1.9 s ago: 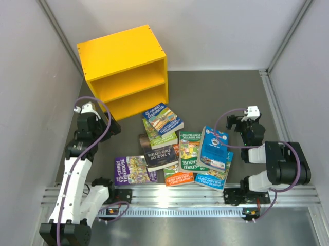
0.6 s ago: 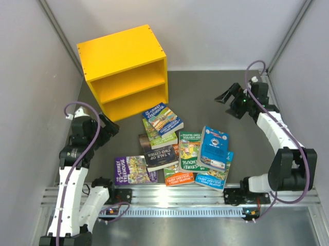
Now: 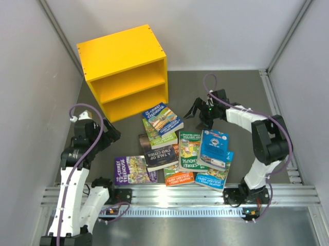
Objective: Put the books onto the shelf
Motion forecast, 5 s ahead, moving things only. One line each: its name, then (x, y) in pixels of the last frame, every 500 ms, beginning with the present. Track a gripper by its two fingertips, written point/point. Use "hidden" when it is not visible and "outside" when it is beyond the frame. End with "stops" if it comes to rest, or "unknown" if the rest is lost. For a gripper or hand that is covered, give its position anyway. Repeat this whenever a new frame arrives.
dark blue Treehouse book: (163, 120) (163, 120) (160, 118) (160, 118) (160, 118) (160, 118) (157, 115) (152, 110) (149, 104) (151, 100) (151, 97)
robot's right gripper: (184, 118)/(196, 127) (172, 117)/(182, 125) (176, 120)/(176, 120) (173, 118)/(185, 127) (171, 122)/(177, 128) (171, 122)/(173, 123) (168, 114)/(170, 115) (158, 97)/(159, 99) (159, 106)/(160, 108) (162, 100)/(164, 102) (172, 96)/(179, 109)

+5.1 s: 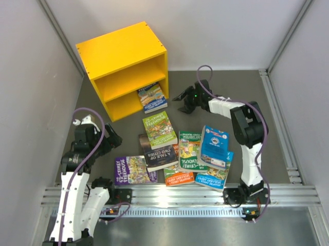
lime green Treehouse book: (160, 130) (160, 130) (160, 130) (160, 130) (160, 130) (160, 130) (159, 130) (158, 122) (153, 124) (143, 127) (142, 126)
robot's left gripper: (106, 149)/(121, 139) (106, 148)/(121, 139) (105, 148)/(121, 139) (106, 148)/(121, 139) (106, 149)/(121, 140) (106, 149)/(121, 140) (106, 149)/(121, 140) (114, 143)/(128, 134) (122, 132)/(134, 123) (134, 132)/(145, 124) (134, 126)/(138, 124)
robot's right gripper: (173, 101)/(178, 109) (161, 109)/(161, 109) (158, 111)/(158, 111) (157, 104)/(157, 104) (166, 95)/(172, 108) (167, 114)/(176, 124) (166, 130)/(167, 131) (165, 122)/(167, 123) (159, 121)/(161, 123) (148, 124)/(149, 126) (145, 120)/(149, 133)

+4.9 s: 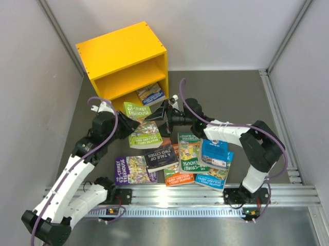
lime green Treehouse book: (143, 126) (135, 125) (133, 124) (147, 123) (165, 119) (158, 110) (151, 101) (149, 96) (151, 95) stops
robot's left gripper: (135, 125)/(138, 123) (128, 124)/(131, 121) (125, 123)/(129, 120) (121, 131)/(134, 121) (105, 141)/(122, 131) (102, 144)/(119, 135) (99, 141)/(117, 132) (102, 143)/(120, 135) (103, 141)/(121, 133) (105, 139)/(119, 134) (100, 140)/(114, 133)
robot's right gripper: (145, 120)/(149, 132) (139, 124)/(141, 138) (140, 130)/(141, 133) (158, 127)/(159, 130) (169, 123)/(171, 125) (159, 110)/(161, 112) (154, 103)/(156, 105) (154, 96)/(159, 105) (159, 100)/(167, 113) (158, 108)/(158, 108) (154, 109)/(154, 109)

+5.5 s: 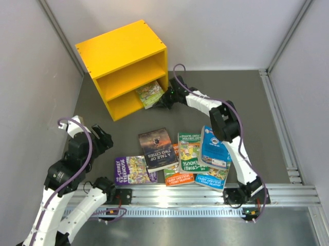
dark Tale of Two Cities book: (158, 150) (158, 150) (158, 150) (158, 150) (158, 150) (160, 147) (154, 132) (154, 124) (155, 117) (150, 119) (145, 117)
robot's left gripper: (96, 142)/(109, 135) (96, 143)/(110, 136) (105, 144)/(122, 135) (131, 149)/(146, 141) (141, 153)/(154, 145) (151, 145)/(152, 144) (140, 137)/(152, 130) (135, 136)/(146, 126) (138, 135)/(143, 123) (140, 120)/(140, 119) (133, 120)/(134, 117)
robot's right gripper: (154, 106)/(154, 106) (153, 100)/(153, 100) (161, 107)/(168, 118) (168, 115)/(179, 125) (161, 130)/(175, 136) (164, 140)/(165, 141) (157, 123)/(159, 124) (158, 112)/(159, 115) (161, 106)/(161, 108) (156, 109)/(156, 112) (157, 105)/(153, 121)

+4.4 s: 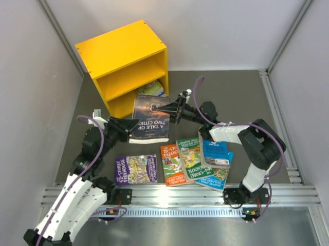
dark Tale of Two Cities book: (150, 119) (146, 118) (139, 113) (132, 107) (126, 101) (124, 94) (123, 87) (119, 82) (113, 78) stops
robot's left gripper: (140, 122)/(141, 119) (134, 121)/(136, 118) (128, 119)/(129, 116) (123, 116)/(125, 112) (119, 109)/(121, 106) (116, 98)/(119, 94) (117, 105)/(129, 94) (111, 118)/(125, 106) (106, 131)/(120, 119) (112, 134)/(126, 123) (114, 134)/(128, 123)
robot's right gripper: (156, 109)/(156, 111) (156, 105)/(153, 121) (155, 105)/(155, 121) (147, 109)/(147, 110) (142, 99)/(142, 101) (138, 88)/(139, 90) (136, 83)/(137, 85) (133, 79)/(134, 81) (124, 75)/(127, 82) (134, 72)/(140, 86) (143, 91)/(146, 95)

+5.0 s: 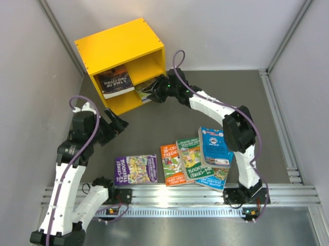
purple Treehouse book: (136, 170) (136, 170) (136, 170) (132, 170) (135, 163) (145, 129) (152, 104) (151, 100) (148, 95) (145, 90) (145, 90)
robot's left gripper: (114, 134)/(128, 124) (119, 162)/(131, 148) (120, 164)/(131, 149) (118, 168)/(128, 152) (117, 170)/(127, 155) (117, 168)/(127, 153) (117, 164)/(128, 150) (116, 162)/(128, 149) (114, 160)/(127, 147) (115, 158)/(128, 146) (116, 156)/(129, 143)
robot's right gripper: (143, 92)/(147, 97) (142, 127)/(156, 130) (142, 157)/(155, 154) (141, 177)/(149, 170) (145, 176)/(146, 175) (157, 137)/(159, 137) (158, 113)/(160, 113) (156, 109)/(157, 110) (152, 93)/(155, 96) (169, 90)/(178, 101) (155, 111)/(155, 111)

